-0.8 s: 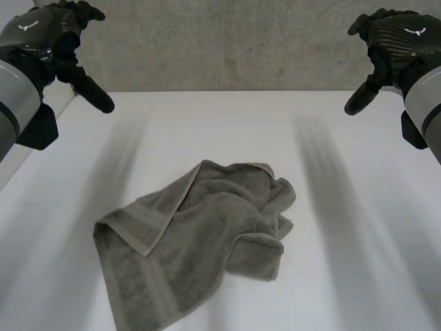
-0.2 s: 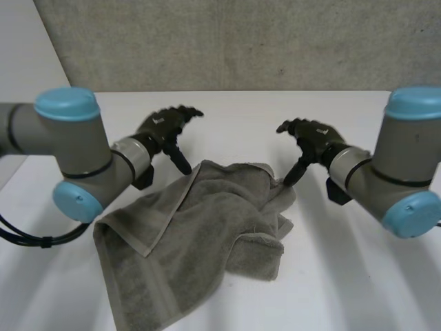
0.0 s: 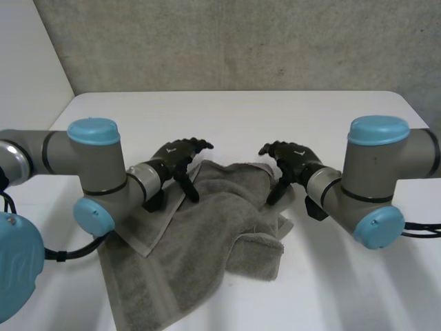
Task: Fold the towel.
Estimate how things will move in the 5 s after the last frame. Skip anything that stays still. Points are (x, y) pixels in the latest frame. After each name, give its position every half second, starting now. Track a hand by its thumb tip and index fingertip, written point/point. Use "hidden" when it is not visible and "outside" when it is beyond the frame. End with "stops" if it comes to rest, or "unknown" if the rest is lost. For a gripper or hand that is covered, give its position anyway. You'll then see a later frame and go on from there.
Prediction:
gray towel: (189, 236) (196, 238) (208, 191) (216, 161) (212, 177) (210, 179) (212, 179) (216, 180) (219, 180) (218, 180) (215, 177)
left hand: (196, 199)/(212, 147) (191, 200)/(188, 164) (163, 178)/(164, 151) (142, 178)/(147, 149) (130, 229)/(143, 168) (120, 248)/(135, 193) (114, 240)/(123, 202) (104, 214)/(104, 189) (94, 192)/(85, 177) (90, 189)/(81, 173) (90, 190)/(81, 174)
right hand: (270, 202)/(260, 153) (281, 183)/(264, 161) (277, 189)/(259, 164) (274, 202)/(255, 174) (280, 219)/(257, 187) (283, 217)/(260, 182) (298, 219)/(278, 184) (321, 225)/(305, 190) (338, 236)/(324, 201) (315, 248)/(299, 213) (317, 231)/(306, 211)

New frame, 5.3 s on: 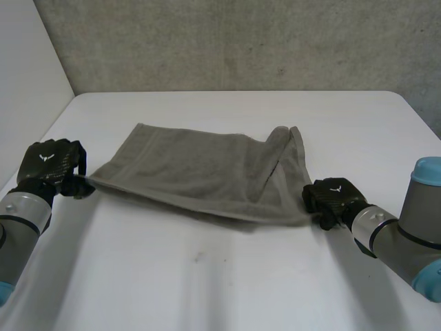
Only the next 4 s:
gray towel: (214, 175) (217, 138) (238, 197) (219, 73) (220, 146) (233, 177) stops
left hand: (90, 190)/(82, 175) (56, 131)/(59, 119) (90, 167)/(92, 155) outside (121, 161)/(112, 148) (89, 188)/(90, 179) (117, 152)/(120, 144) (124, 160)/(133, 112) (120, 181)/(128, 113)
right hand: (319, 221)/(309, 210) (386, 103)/(378, 90) (407, 164)/(397, 154) outside (324, 179)/(310, 164) (380, 186)/(365, 173) (352, 154)/(341, 143) (345, 159)/(328, 115) (354, 204)/(339, 170)

